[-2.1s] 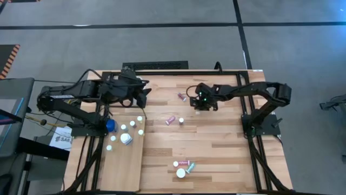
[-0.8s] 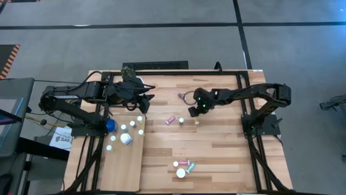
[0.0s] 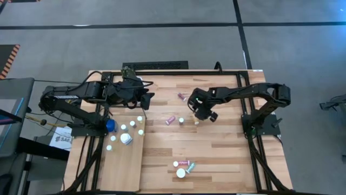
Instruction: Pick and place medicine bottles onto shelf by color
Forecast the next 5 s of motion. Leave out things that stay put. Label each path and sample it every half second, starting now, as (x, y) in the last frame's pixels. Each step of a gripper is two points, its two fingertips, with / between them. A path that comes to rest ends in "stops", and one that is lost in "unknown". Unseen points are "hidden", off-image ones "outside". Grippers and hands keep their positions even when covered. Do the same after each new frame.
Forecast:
yellow bottle with white cap: (196, 120) (195, 118) (191, 116) hidden hidden hidden hidden hidden hidden (188, 86) (185, 90)
robot's left gripper: (149, 90)/(154, 94) (148, 88)/(154, 92) (148, 90)/(153, 94) (148, 91)/(153, 95) (148, 91)/(153, 95) (148, 91)/(153, 95) (148, 91)/(153, 95) (148, 91)/(153, 95) (149, 87)/(155, 90) (171, 90)/(174, 93) (172, 89)/(176, 94)
robot's right gripper: (198, 118)/(193, 113) (199, 115)/(193, 113) (197, 113)/(192, 110) (201, 118)/(197, 113) (199, 118)/(196, 113) (193, 120)/(191, 114) (191, 121)/(189, 116) (191, 119)/(190, 115) (194, 102)/(194, 98) (190, 92)/(191, 88) (188, 97)/(188, 92)

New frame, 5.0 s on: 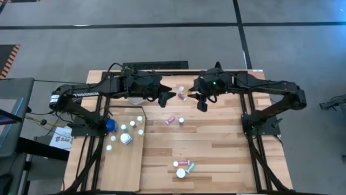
yellow bottle with white cap: (185, 90) (177, 102) (175, 102) (175, 101) (175, 102) hidden hidden hidden hidden hidden hidden
robot's left gripper: (172, 89)/(176, 94) (171, 94)/(175, 99) (169, 97)/(173, 102) (171, 100)/(173, 102) (173, 99)/(174, 101) (152, 130)/(155, 131) (121, 148)/(125, 149) (115, 155)/(119, 155) (120, 155)/(124, 155) (121, 152)/(125, 153) (120, 151)/(124, 152)
robot's right gripper: (188, 97)/(188, 92) (178, 107)/(179, 102) (176, 107)/(177, 102) (177, 106)/(178, 101) (197, 110)/(198, 100) (216, 110)/(217, 101) (215, 113)/(217, 105) (213, 113)/(215, 104) (211, 112)/(213, 104) stops

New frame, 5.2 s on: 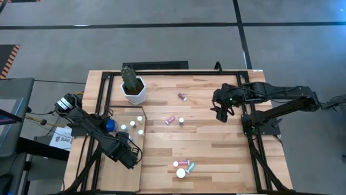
robot's left gripper: (119, 151)/(124, 152) (119, 150)/(125, 152) (120, 147)/(126, 149) (140, 133)/(145, 135) (162, 121)/(167, 124) (173, 122)/(176, 127) (180, 115)/(182, 124) (182, 114)/(183, 123) (182, 115)/(183, 123) (182, 115)/(184, 122) (182, 118)/(183, 120)

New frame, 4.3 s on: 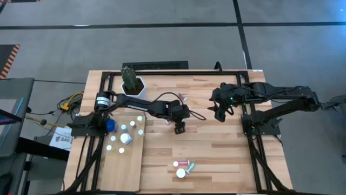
robot's left gripper: (182, 116)/(183, 123) (182, 117)/(183, 121) (183, 117)/(184, 120) (169, 118)/(170, 121) (152, 130)/(154, 133) (140, 148)/(143, 151) (123, 155)/(126, 157) (112, 156)/(114, 158) stops

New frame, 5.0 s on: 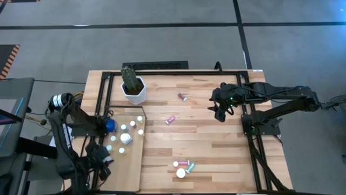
robot's left gripper: (111, 155)/(113, 160) (113, 148)/(116, 153) (130, 140)/(133, 146) (157, 134)/(159, 139) (171, 131)/(174, 136) (169, 125)/(171, 130) (165, 117)/(165, 122) (159, 105)/(159, 111) (150, 97)/(153, 103) (149, 100)/(153, 105) (147, 104)/(151, 108)
robot's right gripper: (208, 109)/(210, 100) (208, 109)/(210, 100) (208, 109)/(210, 100) (208, 109)/(210, 100) (208, 109)/(210, 100) (208, 109)/(210, 100) (202, 106)/(204, 98) (189, 110)/(191, 102) (188, 118)/(189, 110) (181, 118)/(180, 110) (175, 119)/(174, 111)

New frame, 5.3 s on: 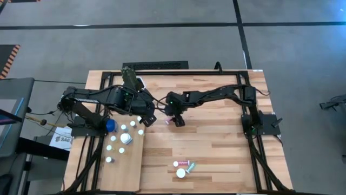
pink medicine bottle: (170, 120) (166, 117) (164, 116) hidden hidden hidden hidden (176, 96) (184, 95) (191, 93) (189, 102)
robot's left gripper: (146, 104)/(150, 109) (144, 104)/(148, 109) (144, 104)/(148, 109) (141, 108)/(145, 113) (140, 108)/(144, 113) (140, 109)/(144, 114) (140, 109)/(144, 114) (150, 101)/(154, 106) (177, 83)/(179, 90) (185, 85)/(188, 97) (188, 91)/(188, 105)
robot's right gripper: (172, 121)/(170, 114) (173, 122)/(171, 116) (170, 120)/(170, 113) (161, 118)/(164, 112) (160, 117)/(164, 111) (162, 120)/(166, 114) (167, 118)/(168, 116) (175, 101)/(176, 97) (186, 91)/(186, 88) (191, 96)/(191, 93) (190, 106)/(189, 103)

